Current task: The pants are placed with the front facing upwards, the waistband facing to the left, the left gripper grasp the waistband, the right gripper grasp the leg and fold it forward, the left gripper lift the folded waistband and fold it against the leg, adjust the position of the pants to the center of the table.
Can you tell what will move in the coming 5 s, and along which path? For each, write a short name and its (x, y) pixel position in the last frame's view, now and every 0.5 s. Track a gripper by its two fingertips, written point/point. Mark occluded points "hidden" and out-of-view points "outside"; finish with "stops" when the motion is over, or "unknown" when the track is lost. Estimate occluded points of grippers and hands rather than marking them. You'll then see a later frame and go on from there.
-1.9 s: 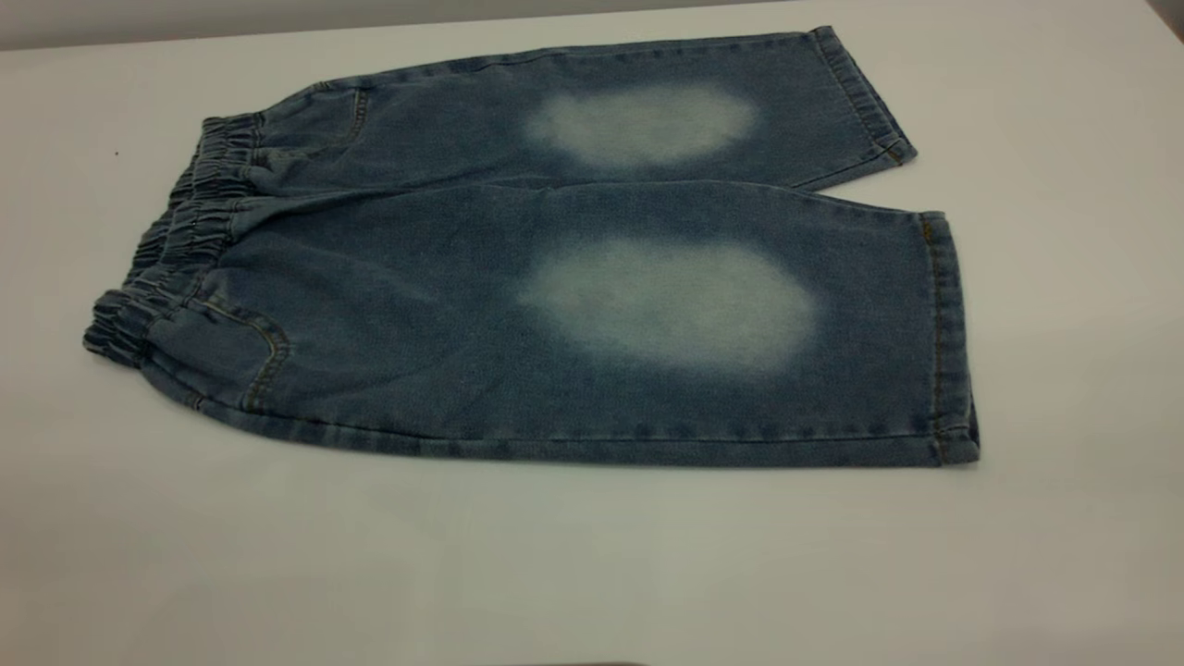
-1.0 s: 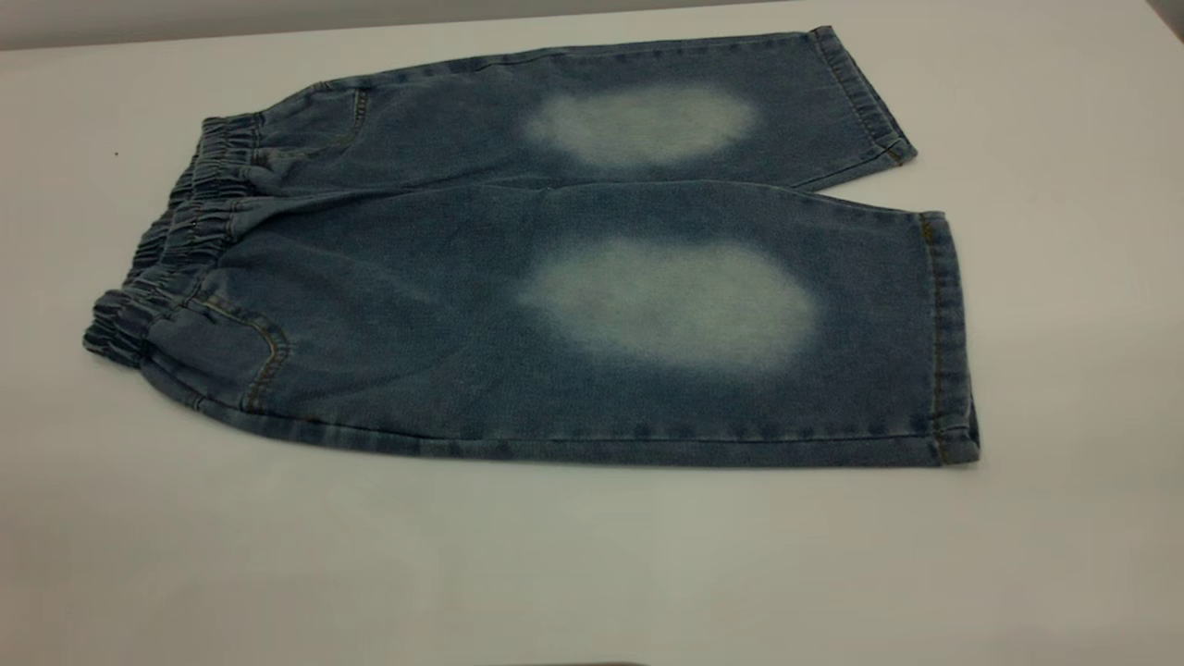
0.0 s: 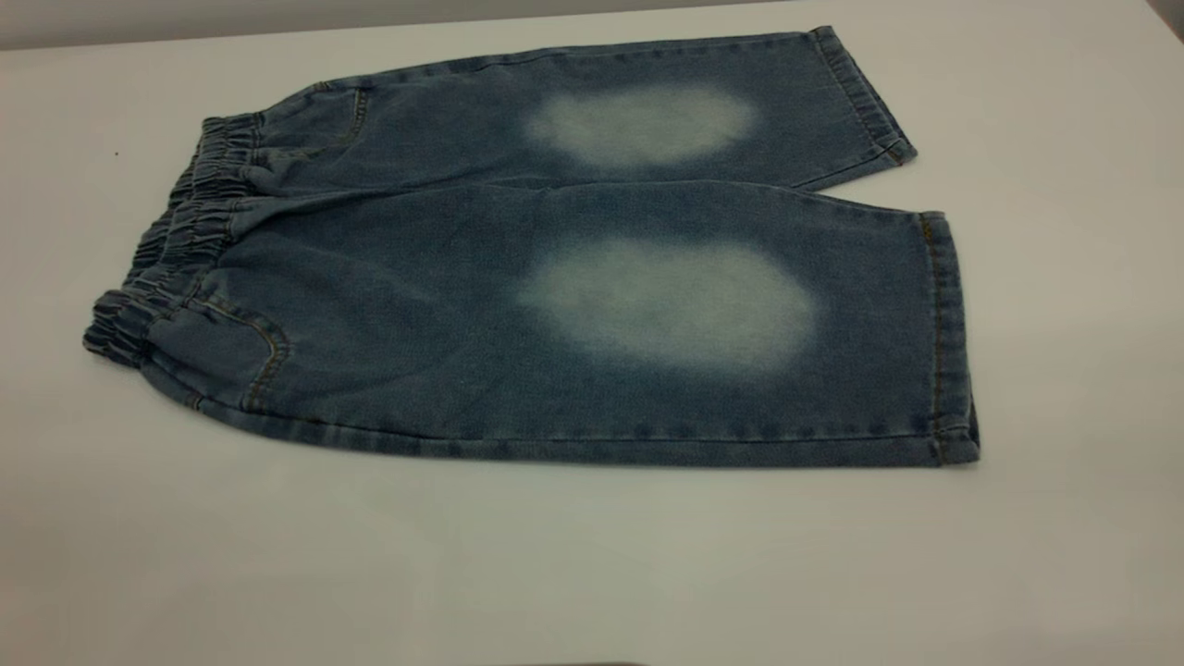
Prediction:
left gripper: outside outside outside outside (75, 244)/(5, 265) (114, 307)/(19, 330) (139, 340)/(48, 362) (131, 339)/(87, 351) (110, 291)/(95, 298) (104, 272)/(87, 279) (104, 270)/(87, 278)
right gripper: outside outside outside outside outside outside outside outside outside (1054, 188)/(1036, 159) (919, 442)/(905, 398)

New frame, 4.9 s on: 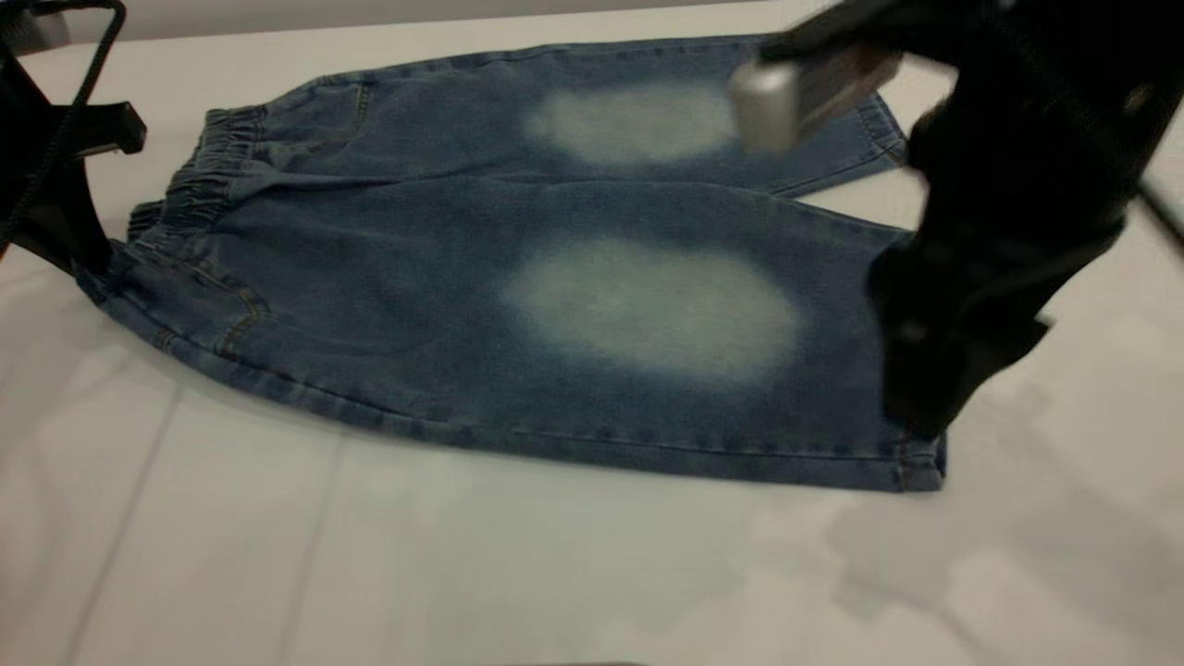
blue denim pants: (561, 259) (561, 259) (561, 259) (560, 257) (555, 250) (550, 209) (545, 168) (540, 127) (540, 120) (538, 115) (530, 110)
left gripper: (104, 270)/(87, 278) (105, 270)/(88, 278) (106, 270)/(90, 278) (109, 269)/(93, 277) (120, 265)/(104, 272) (165, 179)/(149, 186) (209, 94)/(194, 100) (253, 9)/(239, 15) (258, 2)/(243, 4) (259, 0)/(244, 0) outside
right gripper: (919, 438)/(905, 394) (916, 460)/(908, 420) (913, 481)/(911, 447) (909, 488)/(912, 461) (905, 440)/(905, 426) (896, 311)/(894, 296) (888, 181)/(884, 167) (879, 51)/(874, 38) (873, 56)/(868, 43) (870, 65)/(864, 52) (870, 71)/(864, 58)

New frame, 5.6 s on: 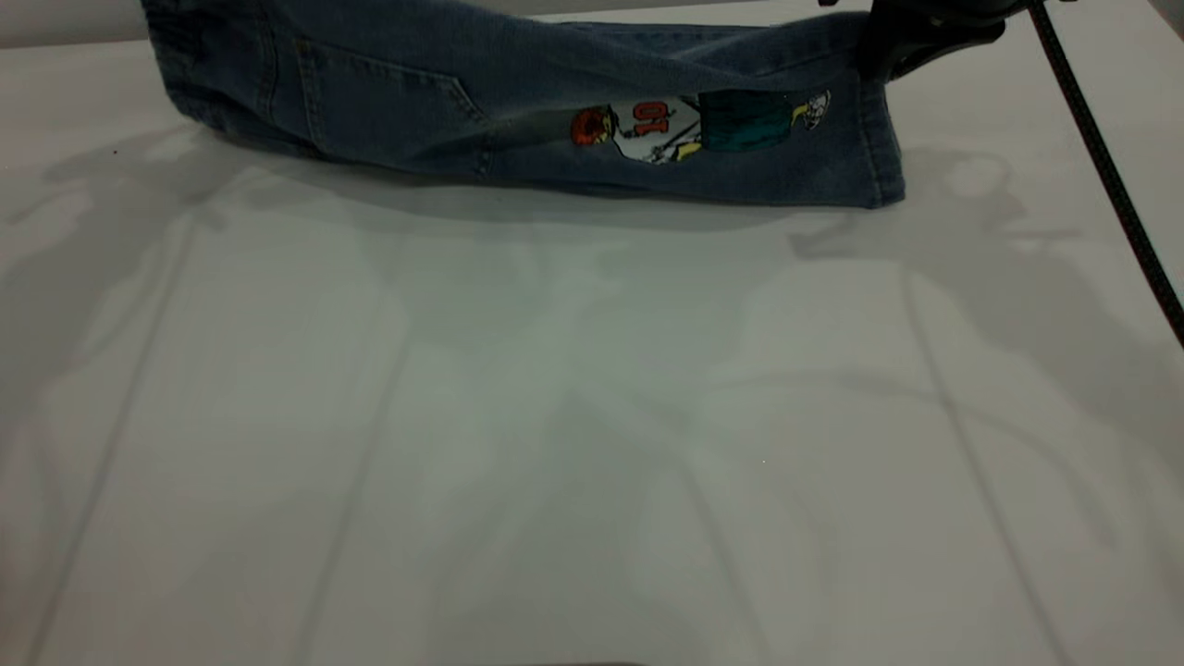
blue denim pants: (522, 104) (526, 97) (529, 90) (529, 94) (527, 96) (525, 96) (525, 96) (527, 96) (534, 98) (541, 99) (546, 104)
left gripper: outside (218, 15)/(204, 23) (222, 1)/(207, 1) (247, 4)/(232, 10) outside (274, 13)/(218, 30) (224, 30)/(165, 44) (168, 52)/(108, 63) (202, 53)/(159, 63) (236, 53)/(209, 63) (265, 54)/(252, 63)
right gripper: (870, 78)/(864, 65) (867, 57)/(862, 45) (862, 33)/(856, 22) (850, 46)/(844, 34) (822, 51)/(847, 40) (804, 90)/(882, 82) (739, 86)/(838, 72) (657, 56)/(756, 33) (651, 74)/(741, 56) (644, 93)/(726, 80) (626, 119)/(702, 109)

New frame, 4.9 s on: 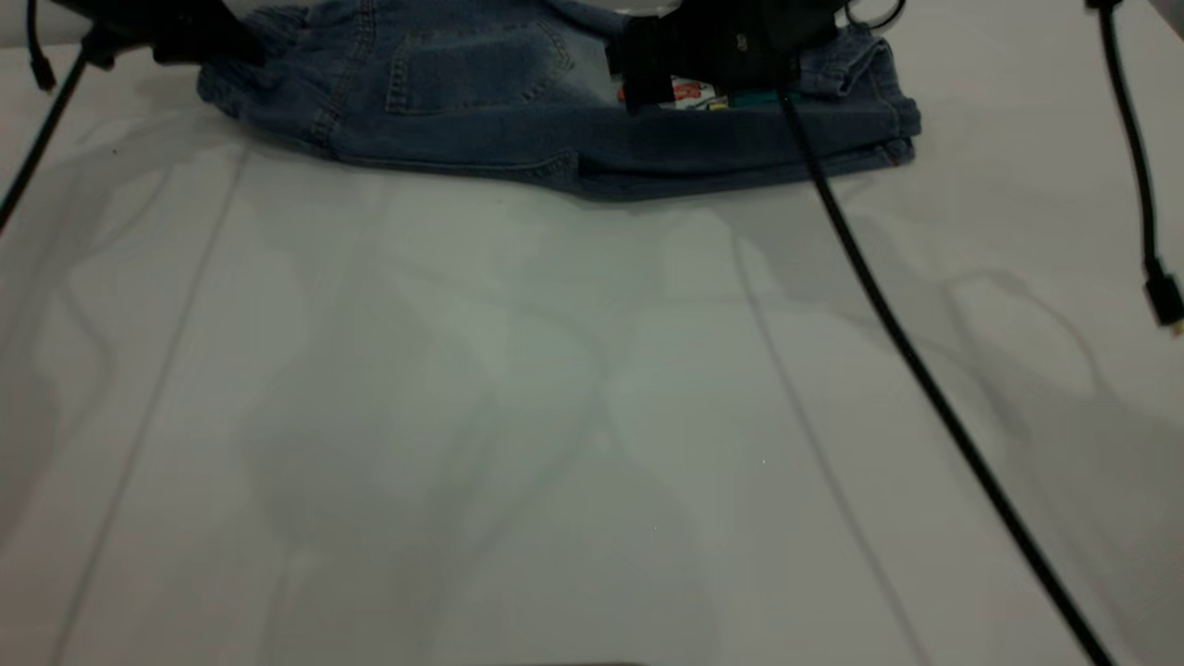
blue denim pants: (548, 100) (535, 128) (523, 157) (535, 160) (546, 159) (556, 160) (571, 164) (594, 170) (616, 177) (632, 182) (634, 183)
left gripper: (265, 54)/(252, 63) outside outside outside outside outside outside outside outside (630, 120)/(610, 127) (617, 202)/(597, 208)
right gripper: (638, 109)/(714, 100) (559, 170)/(640, 157) (480, 230)/(566, 214) (610, 116)/(697, 99) (687, 205)/(777, 185) (749, 108)/(835, 86) (786, 22)/(870, 0) outside outside outside outside

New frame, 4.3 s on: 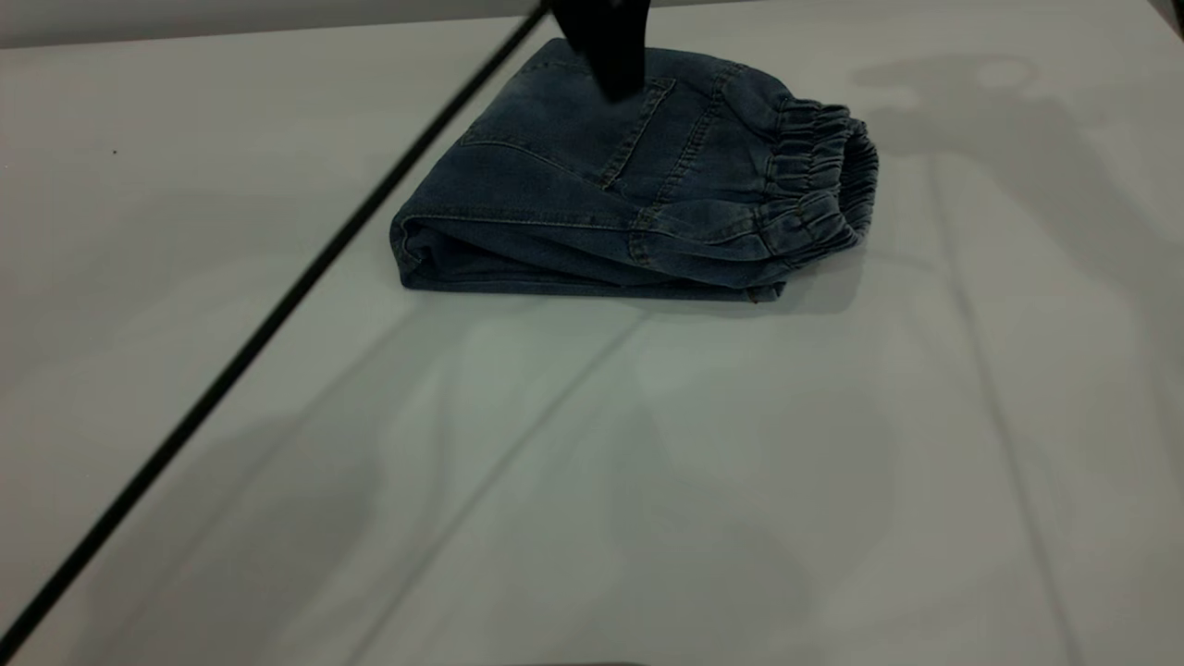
blue denim pants: (631, 181) (633, 182) (632, 181) (623, 173) (614, 164) stops
left gripper: (635, 91)/(614, 98) (622, 173)/(602, 179) (612, 235)/(592, 240) outside outside outside outside outside outside outside outside

